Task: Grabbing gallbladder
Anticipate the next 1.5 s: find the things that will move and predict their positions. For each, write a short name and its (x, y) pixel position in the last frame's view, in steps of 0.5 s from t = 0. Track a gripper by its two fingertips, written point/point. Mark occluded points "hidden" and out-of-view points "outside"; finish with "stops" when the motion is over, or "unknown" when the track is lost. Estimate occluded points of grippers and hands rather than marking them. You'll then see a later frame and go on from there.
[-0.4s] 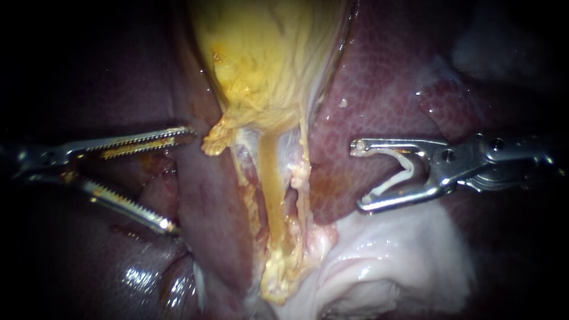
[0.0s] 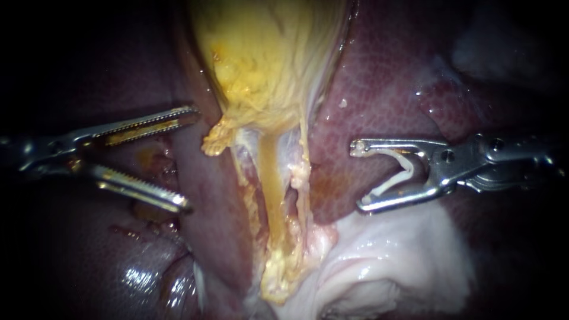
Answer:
left gripper: (197, 110)/(189, 208) (219, 103)/(221, 189) (230, 112)/(239, 161) (234, 125)/(239, 137)

